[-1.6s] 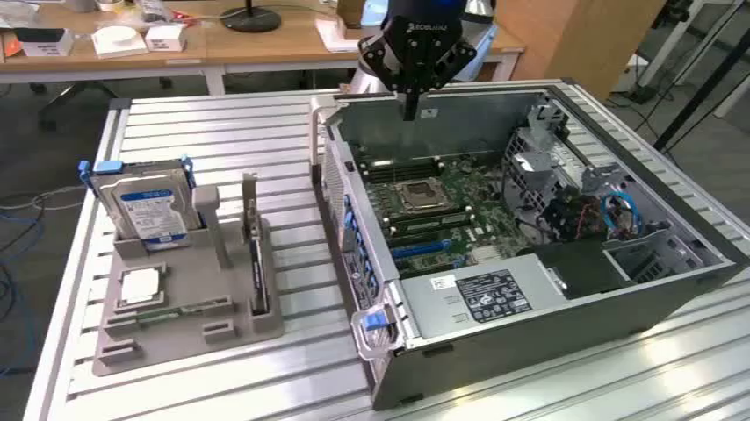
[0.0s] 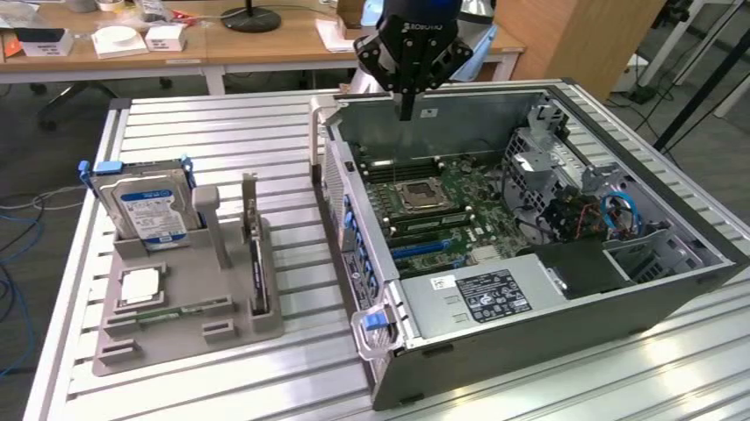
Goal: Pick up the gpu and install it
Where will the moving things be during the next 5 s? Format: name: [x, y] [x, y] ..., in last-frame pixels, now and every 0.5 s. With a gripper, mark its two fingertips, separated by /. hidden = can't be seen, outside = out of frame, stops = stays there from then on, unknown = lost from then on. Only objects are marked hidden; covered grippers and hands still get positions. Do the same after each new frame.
black Robotiq gripper: [403, 119]/[408, 119] [401, 120]/[405, 120] [398, 120]/[403, 120] [396, 120]/[401, 120] [394, 121]/[399, 121] [392, 121]/[397, 121] [390, 122]/[395, 122] [388, 123]/[393, 123] [387, 123]/[392, 123] stops

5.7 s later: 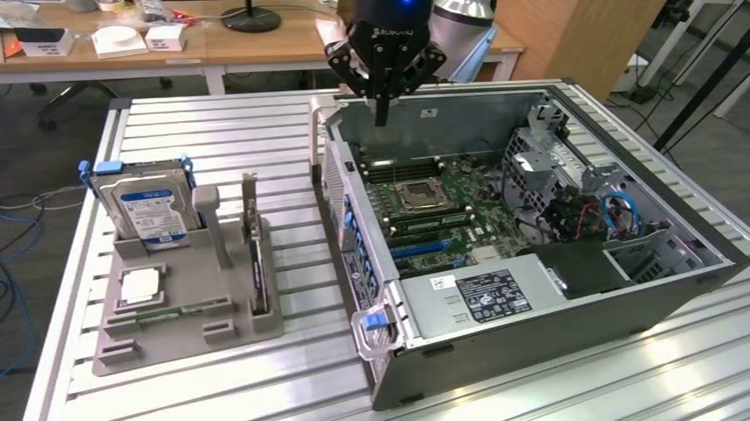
black Robotiq gripper: [377, 125]/[383, 125] [375, 126]/[381, 126] [373, 126]/[378, 126] [370, 126]/[376, 126] [368, 127]/[374, 127] [366, 128]/[372, 128] [363, 128]/[369, 128] [361, 129]/[367, 129] [359, 129]/[364, 129] stops

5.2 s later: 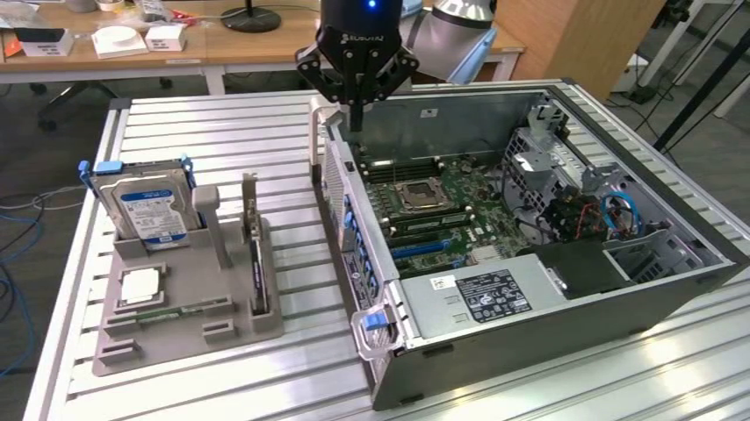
black Robotiq gripper: [353, 130]/[359, 130] [351, 131]/[356, 131] [348, 131]/[354, 131] [345, 132]/[351, 132] [343, 132]/[349, 132] [340, 133]/[346, 133] [337, 134]/[343, 134] [335, 134]/[340, 134] [332, 135]/[338, 135] stops

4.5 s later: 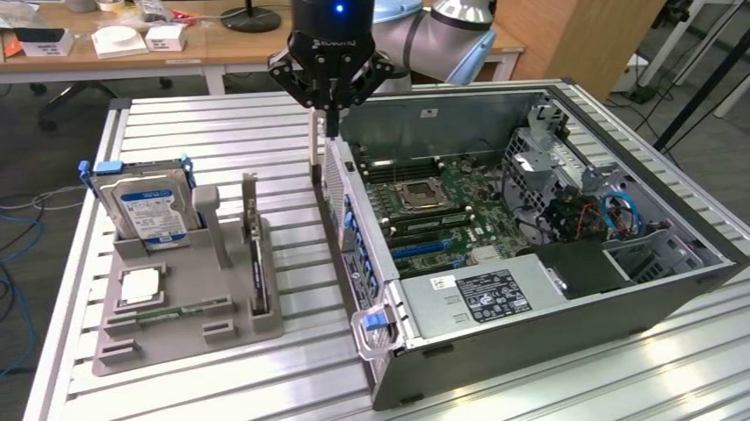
black Robotiq gripper: [329, 136]/[335, 136] [327, 136]/[333, 136] [324, 136]/[330, 136] [322, 137]/[327, 137] [319, 138]/[325, 138] [316, 139]/[322, 139] [313, 139]/[319, 139] [310, 139]/[317, 139] [308, 140]/[314, 140] [305, 141]/[311, 141] [302, 141]/[309, 141]

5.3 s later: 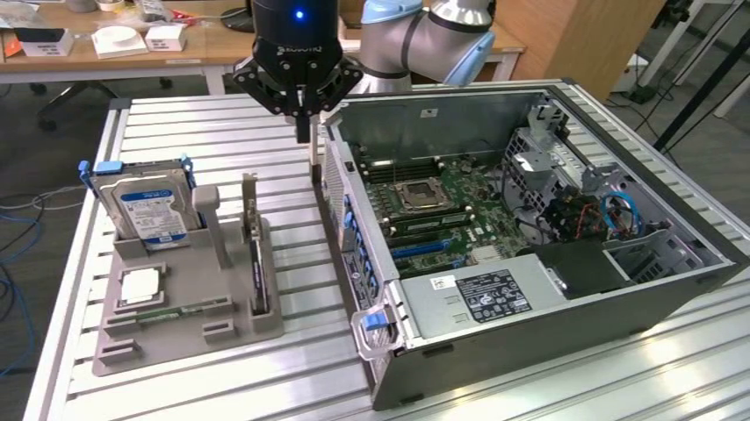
black Robotiq gripper: [300, 141]/[307, 141] [298, 142]/[305, 142] [295, 143]/[302, 143] [292, 144]/[299, 144] [289, 144]/[296, 144] [286, 145]/[293, 145] [283, 145]/[290, 145] [280, 146]/[287, 146] [277, 147]/[284, 147] stops

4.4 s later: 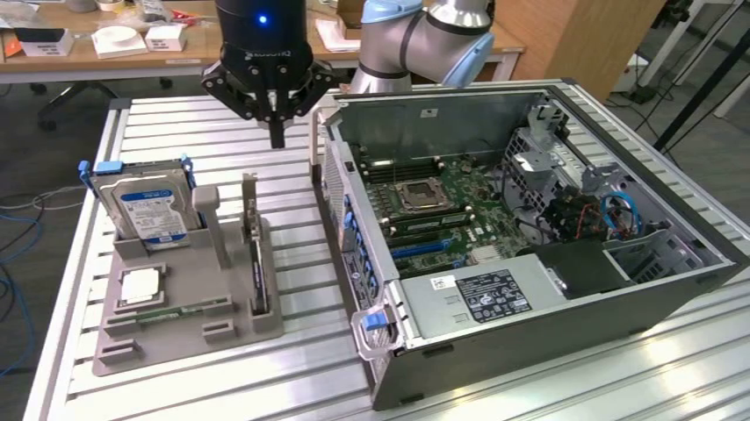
black Robotiq gripper: [274, 147]/[281, 147] [272, 147]/[279, 147] [270, 148]/[277, 148] [267, 149]/[274, 149] [265, 149]/[272, 149] [263, 150]/[270, 150] [260, 150]/[267, 150] stops

